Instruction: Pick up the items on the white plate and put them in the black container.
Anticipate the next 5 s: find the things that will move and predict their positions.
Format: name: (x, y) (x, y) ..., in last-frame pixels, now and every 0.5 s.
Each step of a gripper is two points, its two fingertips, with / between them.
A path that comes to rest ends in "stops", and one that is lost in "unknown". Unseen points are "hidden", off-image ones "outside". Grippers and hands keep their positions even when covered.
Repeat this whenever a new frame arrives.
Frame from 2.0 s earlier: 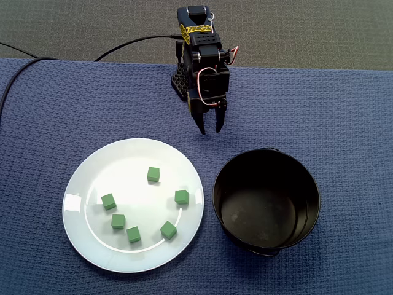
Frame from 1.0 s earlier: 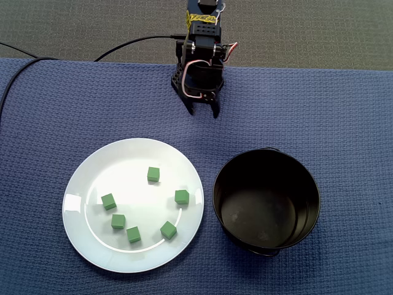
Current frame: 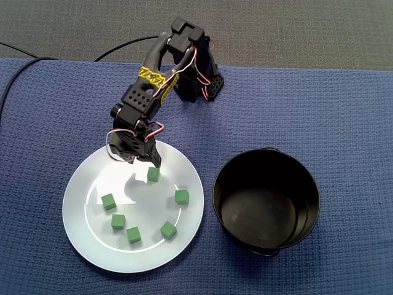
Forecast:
green cube: (154, 174) (154, 175) (154, 175) hidden hidden (149, 149) (258, 154) (255, 176) (250, 198) (247, 211) (247, 211)
gripper: (133, 164)/(147, 169) (141, 168)/(155, 172) (141, 175)/(155, 181) (145, 175)/(158, 181) (146, 174)/(148, 175) (144, 148)/(145, 149) (250, 158)/(252, 159) (248, 178)/(250, 179) (224, 172)/(239, 187) (166, 163)/(159, 185) (169, 175)/(163, 199)

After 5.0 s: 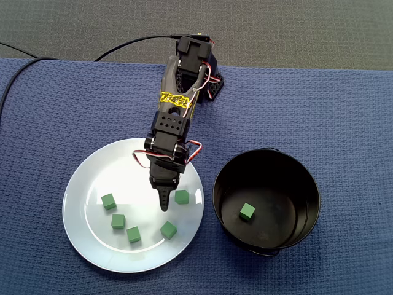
green cube: (182, 197) (182, 197) (182, 197) hidden (184, 157) (263, 173) (260, 196) (259, 192) stops
gripper: (169, 175)/(163, 199) (176, 180)/(174, 202) (177, 185)/(177, 194) (178, 185)/(178, 187) (184, 153)/(184, 155) (256, 177)/(258, 178) (247, 180)/(264, 188) (167, 196)/(182, 213) (153, 214)/(166, 233) (153, 224)/(164, 241) (152, 226)/(161, 239)

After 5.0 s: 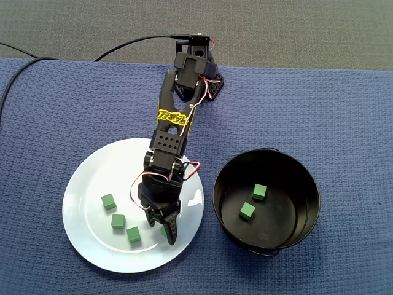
green cube: (168, 230) (168, 230) (165, 228) (174, 213) (238, 169) (268, 185) (274, 231) (276, 235) stops
gripper: (152, 226)/(161, 239) (166, 222)/(171, 230) (167, 222)/(168, 223) (158, 212)/(159, 214) (216, 148)/(217, 148) (264, 178)/(266, 179) (232, 176)/(249, 186) (111, 174)/(133, 181) (97, 193)/(119, 198) (88, 201)/(111, 207) (87, 204)/(99, 208)

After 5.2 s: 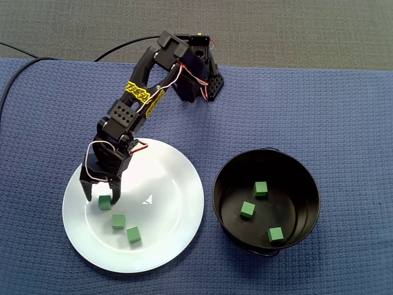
green cube: (104, 202) (101, 203) (107, 195) (112, 187) (166, 199) (219, 210) (273, 221) stops
gripper: (88, 204)/(99, 207) (91, 204)/(96, 206) (91, 203)/(93, 204) (104, 188)/(105, 189) (240, 172)/(241, 173) (255, 181)/(258, 183) (200, 175)/(212, 195) (127, 180)/(115, 204) (117, 201)/(109, 225) (117, 204)/(112, 222) (117, 205)/(114, 215)

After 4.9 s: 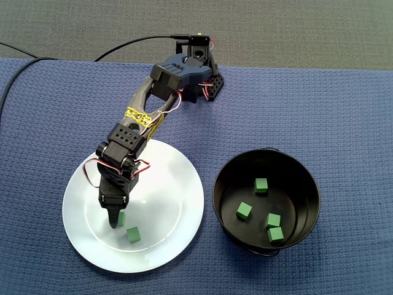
green cube: (119, 219) (119, 214) (116, 204) (126, 175) (239, 156) (272, 175) (267, 205) stops
gripper: (117, 204)/(114, 216) (117, 205)/(115, 210) (117, 203)/(117, 205) (107, 157)/(106, 159) (261, 137)/(263, 137) (264, 177)/(267, 177) (194, 175)/(204, 175) (118, 208)/(136, 212) (108, 226)/(137, 234) (109, 236)/(132, 243) (119, 239)/(138, 245)

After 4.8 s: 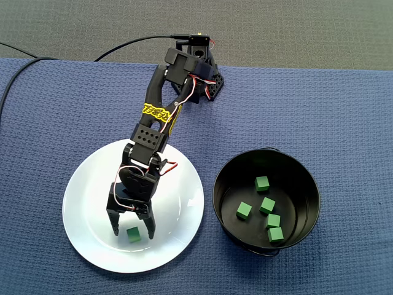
green cube: (133, 234) (131, 235) (121, 230) (115, 159) (271, 156) (266, 191) (261, 220) (258, 231) stops
gripper: (115, 237)/(136, 244) (119, 239)/(125, 241) (112, 234)/(114, 235) (109, 159)/(111, 159) (264, 159)/(266, 159) (259, 193)/(260, 194) (237, 174)/(262, 182) (199, 142)/(217, 142) (193, 164)/(207, 165) (184, 165)/(197, 166) (199, 162)/(209, 163)

